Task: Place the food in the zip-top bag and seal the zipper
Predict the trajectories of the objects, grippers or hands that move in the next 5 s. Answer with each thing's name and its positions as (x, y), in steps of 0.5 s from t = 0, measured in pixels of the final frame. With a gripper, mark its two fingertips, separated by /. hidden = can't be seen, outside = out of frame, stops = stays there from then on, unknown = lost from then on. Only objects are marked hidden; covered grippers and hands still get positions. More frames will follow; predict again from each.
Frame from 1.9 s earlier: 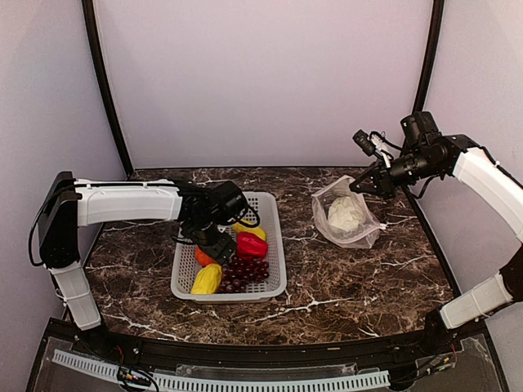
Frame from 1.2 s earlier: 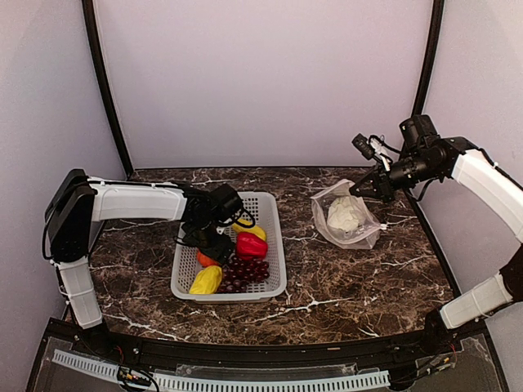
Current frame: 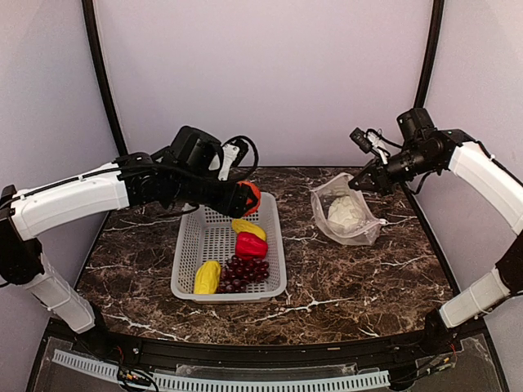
orange toy pumpkin: (245, 198) (313, 185) (344, 178) (344, 179) (337, 183) (335, 195) (335, 216) (339, 221) (344, 219) (344, 224) (346, 226)
clear zip-top bag: (346, 211) (345, 207) (344, 204) (344, 202) (344, 201) (343, 203) (343, 203) (346, 196) (346, 192) (341, 200) (340, 205)
robot's left gripper: (233, 192)/(257, 203) (301, 174)/(322, 192) (334, 172)/(357, 184) (333, 174)/(358, 184) (320, 180)/(346, 188) (320, 185)/(348, 192) (319, 182)/(352, 193) (312, 163)/(348, 180) (256, 209)/(290, 226) (213, 214)/(249, 226) (204, 221)/(238, 238)
robot's right gripper: (350, 185)/(350, 185) (345, 178)/(345, 177) (343, 175)/(343, 175) (344, 172)/(345, 172) (347, 166)/(347, 166) (348, 170)/(348, 170) (350, 169)/(350, 169) (355, 164)/(355, 163) (360, 146)/(361, 146) (347, 173)/(348, 172) (353, 181)/(353, 180)

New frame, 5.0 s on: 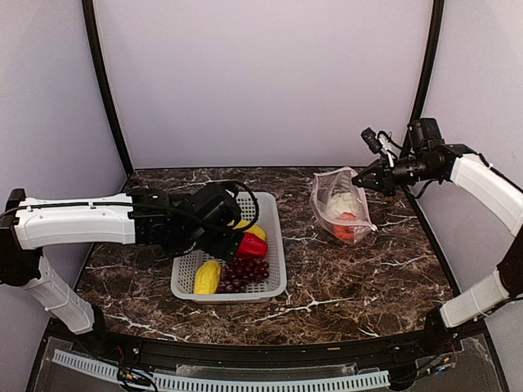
orange toy pumpkin: (346, 226) (346, 227) (346, 228) (346, 228) (346, 228) (346, 229) (346, 229) (343, 235) (338, 250) (336, 260) (337, 258)
yellow toy squash: (207, 278) (207, 278) (207, 278) (207, 278) (207, 278) (204, 273) (220, 234) (272, 202) (322, 188) (354, 182) (347, 194)
clear zip-top bag: (341, 206) (341, 206) (342, 209) (342, 209) (342, 209) (342, 210) (342, 210) (341, 210) (340, 220) (340, 225) (343, 221)
white toy cauliflower: (342, 207) (342, 207) (341, 207) (341, 207) (341, 207) (341, 208) (341, 208) (336, 219) (324, 240) (319, 254) (326, 250)
robot's left gripper: (203, 223)/(237, 241) (196, 252)/(220, 264) (195, 267)/(223, 277) (195, 272)/(219, 281) (198, 273)/(219, 281) (196, 264)/(216, 271) (209, 228)/(229, 235) (283, 175)/(301, 189) (336, 177)/(352, 195) (344, 171)/(364, 185) (330, 181)/(350, 191)
robot's right gripper: (353, 182)/(353, 181) (353, 182)/(353, 182) (352, 186)/(353, 186) (353, 187)/(353, 186) (352, 187)/(352, 186) (351, 188)/(352, 188) (352, 188)/(352, 188) (351, 173)/(351, 172) (353, 175)/(353, 175) (356, 168)/(356, 168) (356, 166)/(356, 166)

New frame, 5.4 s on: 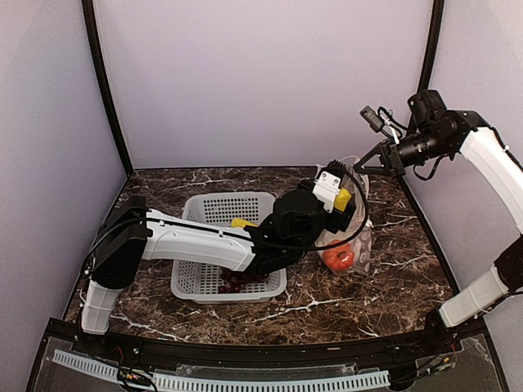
orange toy pumpkin: (338, 256) (344, 253) (346, 253) (347, 247) (355, 214) (352, 217) (349, 220) (347, 222) (349, 222) (351, 220) (355, 215)
yellow toy squash: (341, 204) (339, 219) (338, 225) (339, 219) (345, 189) (331, 211) (326, 213) (326, 215) (325, 212) (326, 208) (331, 210)
clear zip-top bag: (345, 217) (345, 214) (345, 214) (347, 209) (356, 177) (348, 205) (343, 209) (340, 211) (342, 206) (346, 193) (350, 189)
white toy cauliflower: (333, 247) (334, 244) (334, 243) (335, 237) (342, 203) (343, 201) (339, 204) (341, 205) (339, 204) (337, 208) (332, 215)
robot's left gripper: (322, 179)/(353, 195) (300, 162)/(328, 171) (316, 194)/(336, 192) (328, 203)/(328, 203) (331, 173)/(339, 170) (293, 205)/(310, 203) (318, 237)/(336, 231) (321, 238)/(327, 233) (335, 226)/(335, 226) (325, 226)/(337, 223) (266, 198)/(287, 197)
robot's right gripper: (356, 169)/(356, 169) (355, 172)/(356, 172) (355, 172)/(355, 171) (356, 175)/(356, 174) (375, 127)/(376, 127) (351, 187)/(352, 186) (343, 189)/(343, 188) (340, 190)/(340, 189) (346, 185)/(346, 184) (353, 164)/(354, 163) (361, 147)/(361, 146)

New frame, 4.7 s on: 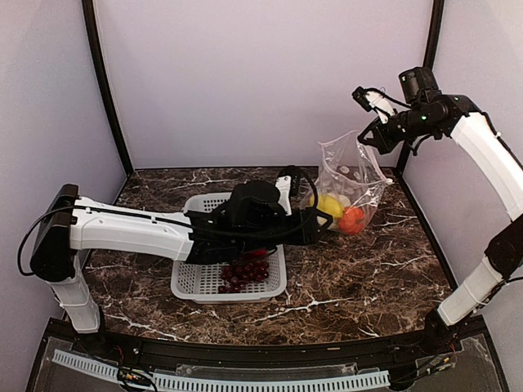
orange toy pumpkin: (351, 220) (355, 218) (355, 222) (355, 227) (354, 228) (354, 228) (353, 229) (349, 233) (344, 237) stops
yellow toy squash: (326, 206) (333, 219) (333, 227) (329, 228) (328, 228) (328, 228) (327, 227) (321, 229) (315, 233) (318, 235) (319, 236)
yellow toy corn: hidden (249, 230) (249, 230) (249, 230) (256, 226) (255, 210) (268, 180) (292, 172) (317, 171) (337, 196) (339, 230)
clear zip-top bag: (348, 186) (349, 196) (349, 204) (348, 207) (347, 208) (347, 208) (347, 206) (342, 205) (337, 207) stops
white toy cauliflower: (337, 210) (332, 212) (333, 210) (337, 211) (337, 212) (337, 212) (337, 213) (332, 217) (326, 223) stops
robot's left gripper: (311, 218)/(329, 217) (236, 218)/(260, 218) (226, 230)/(249, 228) (239, 233)/(258, 224) (249, 225)/(259, 218) (244, 207)/(255, 201) (264, 176)/(277, 177) (282, 164)/(295, 171) (320, 159)/(333, 168) (326, 168)/(340, 176) (320, 167)/(345, 180)
robot's right gripper: (360, 140)/(360, 139) (355, 164)/(356, 164) (354, 169)/(354, 168) (355, 173)/(355, 173) (354, 175)/(354, 174) (354, 175)/(354, 174) (354, 171)/(355, 170) (344, 166)/(344, 166) stops

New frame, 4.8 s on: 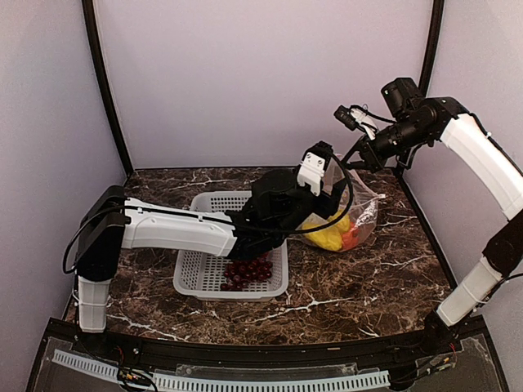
orange toy pumpkin: (345, 236) (343, 236) (341, 238) (341, 239) (341, 239) (341, 240) (341, 240) (341, 239) (350, 224) (362, 209) (359, 227)
yellow toy squash: (321, 236) (315, 236) (315, 238) (315, 240) (315, 240) (315, 240) (315, 240) (315, 239) (327, 228) (345, 217) (343, 234)
yellow toy corn: (339, 223) (339, 238) (338, 243) (338, 246) (338, 246) (338, 247) (338, 245) (339, 244) (351, 229) (359, 208) (333, 217)
bunch of dark red grapes: (246, 272) (246, 272) (246, 272) (246, 272) (246, 272) (246, 272) (248, 271) (247, 271) (242, 272) (235, 274) (234, 270)
clear zip-top bag: (339, 207) (336, 207) (335, 212) (336, 215) (336, 215) (334, 216) (335, 214) (336, 212) (345, 199) (354, 187) (341, 207)
white toy cauliflower: (325, 225) (325, 225) (326, 225) (326, 226) (326, 226) (326, 226) (326, 226) (326, 225) (330, 214) (339, 199) (345, 207)
robot's left gripper: (322, 167)/(346, 180) (305, 161)/(332, 174) (233, 192)/(261, 202) (223, 232)/(250, 242) (235, 247)/(257, 256) (231, 265)/(249, 278) (237, 271)/(253, 284) (239, 273)/(244, 277) (234, 262)/(236, 264) (228, 269)/(229, 270) (229, 268)/(230, 269)
robot's right gripper: (342, 165)/(343, 164) (342, 165)/(343, 164) (341, 172)/(341, 172) (343, 176)/(344, 175) (343, 176)/(344, 176) (340, 176)/(340, 176) (341, 172)/(341, 172) (341, 173)/(342, 172) (356, 150)/(356, 150) (358, 153)/(359, 152) (343, 174)/(343, 174)

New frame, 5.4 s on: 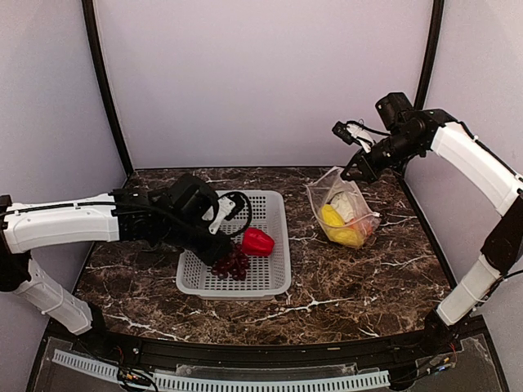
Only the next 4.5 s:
yellow toy corn: (333, 218) (333, 218) (333, 217) (333, 218) (333, 219) (333, 218) (334, 216) (334, 216) (325, 222) (320, 227)
bunch of dark red grapes: (229, 261) (253, 215) (302, 188) (317, 189) (324, 190) (328, 189) (333, 180) (337, 177) (340, 191) (342, 207)
white toy cauliflower: (345, 207) (345, 207) (345, 207) (345, 207) (345, 207) (345, 207) (345, 207) (345, 207) (339, 212) (329, 213)
robot's left gripper: (230, 248)/(231, 249) (248, 201)/(249, 202) (295, 169)/(296, 170) (320, 170)/(321, 171) (325, 179)/(326, 180) (335, 179)/(336, 179) (332, 166)/(333, 167) (337, 162)/(338, 162) (340, 175)/(341, 176) (340, 179)/(343, 180)
robot's right gripper: (343, 177)/(343, 176) (341, 176)/(342, 176) (340, 174)/(340, 174) (339, 175)/(340, 175) (339, 174)/(340, 174) (341, 173)/(341, 172) (346, 169)/(346, 168) stops

